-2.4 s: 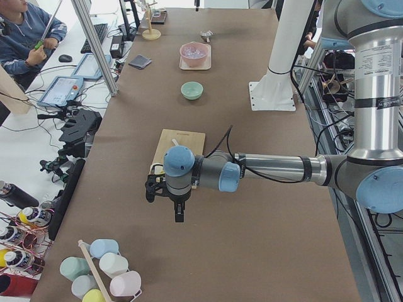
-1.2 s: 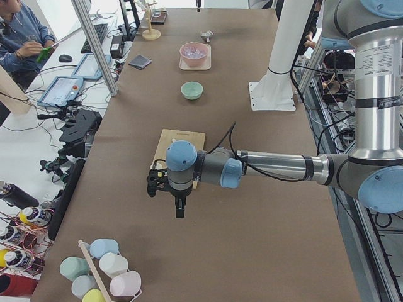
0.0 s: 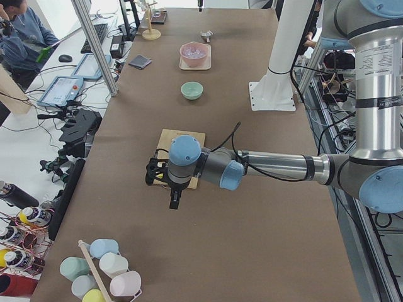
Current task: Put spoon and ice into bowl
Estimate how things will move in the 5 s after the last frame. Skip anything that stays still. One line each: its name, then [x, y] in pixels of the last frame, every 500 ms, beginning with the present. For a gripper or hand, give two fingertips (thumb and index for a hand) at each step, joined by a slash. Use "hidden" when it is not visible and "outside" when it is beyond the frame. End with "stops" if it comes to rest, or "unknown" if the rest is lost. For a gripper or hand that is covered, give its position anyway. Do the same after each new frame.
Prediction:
white spoon: hidden hidden [180, 149] [180, 149] [180, 149] [180, 149] [182, 150] [181, 134] hidden hidden [181, 82]
human hand on the left: [4, 14]/[8, 18] [4, 14]/[8, 19] [4, 14]/[8, 19] [4, 14]/[8, 19] [3, 12]/[7, 17] [3, 11]/[6, 16] [3, 11]/[7, 10] [2, 13]/[6, 11] stops
robot's left gripper: [174, 204]/[178, 182] [168, 197]/[174, 176] [164, 175]/[174, 158] [165, 157]/[177, 145] [166, 147]/[178, 138] [172, 148]/[182, 140] [177, 149]/[181, 146] [178, 137]/[180, 136] [179, 106]/[181, 103] [179, 88]/[180, 86] [180, 83]/[181, 81]
robot's right gripper: [201, 11]/[199, 6] [200, 11]/[198, 6] [199, 11]/[197, 7] [196, 13]/[192, 9] [193, 20]/[188, 16] [192, 27]/[188, 23] [192, 30]/[187, 26] [192, 31]/[188, 27] [194, 40]/[190, 35] [196, 47]/[191, 42] [196, 50]/[191, 45]

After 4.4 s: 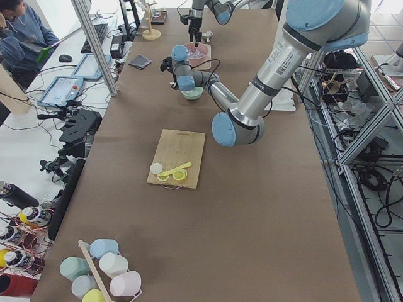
white spoon: hidden [181, 82] [180, 81] [184, 85] [188, 89] stops
clear ice cube: [191, 52] hidden hidden hidden hidden hidden [186, 45] [189, 54] [193, 69] [194, 82] [194, 88]
human hand on the left: [1, 16]/[4, 14] [1, 16]/[4, 14] [1, 15]/[4, 13] [1, 18]/[3, 16] [2, 24]/[4, 22] [7, 40]/[10, 41] [12, 56]/[15, 59] outside outside [18, 25]/[25, 25] [24, 21]/[31, 19]
robot's left gripper: [179, 89]/[180, 87] [179, 83]/[181, 81] [179, 81]/[181, 79] [178, 83]/[182, 78] [174, 87]/[181, 76] [169, 94]/[176, 82] [159, 99]/[168, 86] [153, 127]/[164, 113] [155, 151]/[167, 135] [156, 160]/[167, 143] [152, 164]/[163, 147]
robot's right gripper: [196, 47]/[191, 42] [196, 50]/[191, 44] [194, 52]/[190, 47] [191, 53]/[187, 48] [191, 54]/[187, 49] [190, 54]/[188, 52] [188, 50]/[187, 48] [187, 49]/[186, 48] [194, 75]/[193, 73] [193, 84]/[192, 81] [187, 60]/[185, 55]

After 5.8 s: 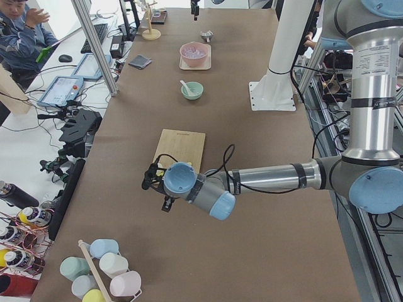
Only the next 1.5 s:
human hand on the left: [36, 13]/[43, 9] [34, 13]/[39, 12] [45, 29]/[50, 29] [64, 57]/[70, 55]
human hand on the right: [40, 15]/[48, 14] outside outside [48, 22]/[47, 20]
robot's left gripper: [168, 205]/[177, 184] [172, 231]/[179, 208] [178, 247]/[184, 224] [184, 248]/[189, 225]
robot's right gripper: [196, 19]/[193, 13] [203, 12]/[200, 7] stops

